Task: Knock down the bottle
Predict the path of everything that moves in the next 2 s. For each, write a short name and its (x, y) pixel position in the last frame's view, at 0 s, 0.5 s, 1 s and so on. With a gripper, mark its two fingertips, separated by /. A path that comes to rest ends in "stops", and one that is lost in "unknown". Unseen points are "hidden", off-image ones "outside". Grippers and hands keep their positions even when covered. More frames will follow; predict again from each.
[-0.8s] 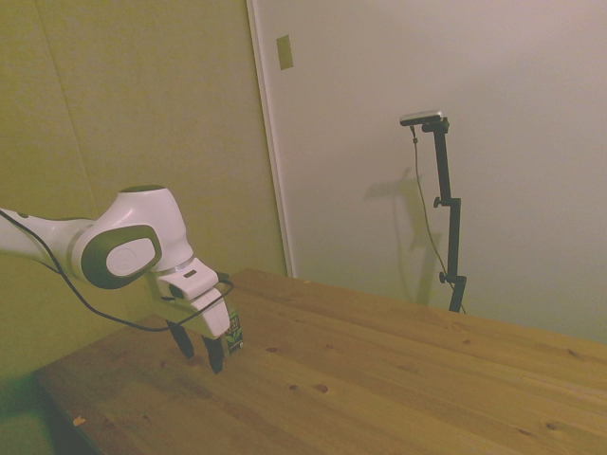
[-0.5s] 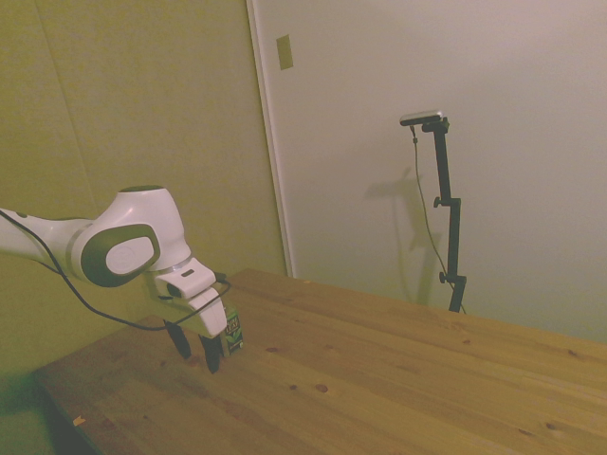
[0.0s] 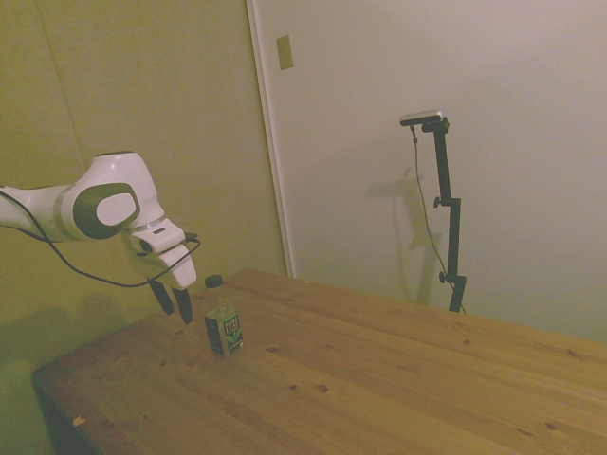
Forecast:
green tea bottle: (223, 322) (223, 322) (223, 322) (240, 318) (250, 315)
robot gripper: (171, 314)/(188, 323) (185, 306)/(195, 312) (200, 299)/(203, 300) (230, 290)/(233, 292) (249, 285)/(251, 286)

